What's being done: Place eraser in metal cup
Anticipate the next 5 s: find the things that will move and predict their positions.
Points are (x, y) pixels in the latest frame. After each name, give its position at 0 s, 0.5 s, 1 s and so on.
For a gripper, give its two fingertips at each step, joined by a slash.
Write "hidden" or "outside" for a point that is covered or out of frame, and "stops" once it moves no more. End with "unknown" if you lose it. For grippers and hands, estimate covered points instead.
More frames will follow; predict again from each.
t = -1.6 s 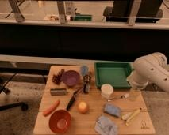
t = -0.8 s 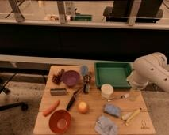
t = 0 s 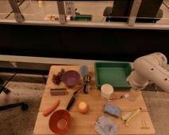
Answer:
robot's right gripper: (131, 100)/(126, 80) (131, 100)/(126, 80) (131, 100)/(126, 81) (132, 102)/(127, 83) (132, 109)/(127, 89) (130, 114)/(126, 93) (125, 118)/(122, 98) (122, 121)/(118, 101) (119, 122)/(117, 103) (116, 121)/(115, 102) (114, 122)/(114, 103)

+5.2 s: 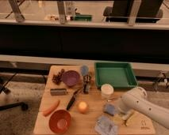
blue eraser: (112, 110) (112, 110) (111, 110) (111, 110) (111, 110) (111, 110) (108, 106) (103, 103) (99, 100) (96, 98) (92, 96)
robot's right gripper: (113, 122)/(113, 103) (112, 122)/(112, 103) (111, 120)/(111, 106) (111, 115)/(110, 111) (110, 113)/(110, 112) (111, 110)/(111, 109) (108, 105)/(108, 104) (103, 102)/(102, 101) (98, 100)/(98, 99) (96, 98)/(96, 97) (92, 96)/(91, 95)

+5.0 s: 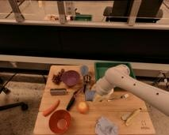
blue eraser: (92, 96) (90, 91) (88, 86) (88, 83) (89, 81) (88, 81) (88, 81) (88, 81) (88, 81) (87, 79) (85, 78)
robot's right gripper: (92, 96)/(91, 95) (87, 90)/(87, 89) (87, 86)/(87, 85) (88, 83)/(88, 82) (88, 81)/(88, 80) (88, 81)/(88, 80) (88, 81)/(88, 80) (88, 81)/(88, 80) (88, 81)/(88, 80) (86, 79)/(85, 78) (85, 78)/(85, 78)

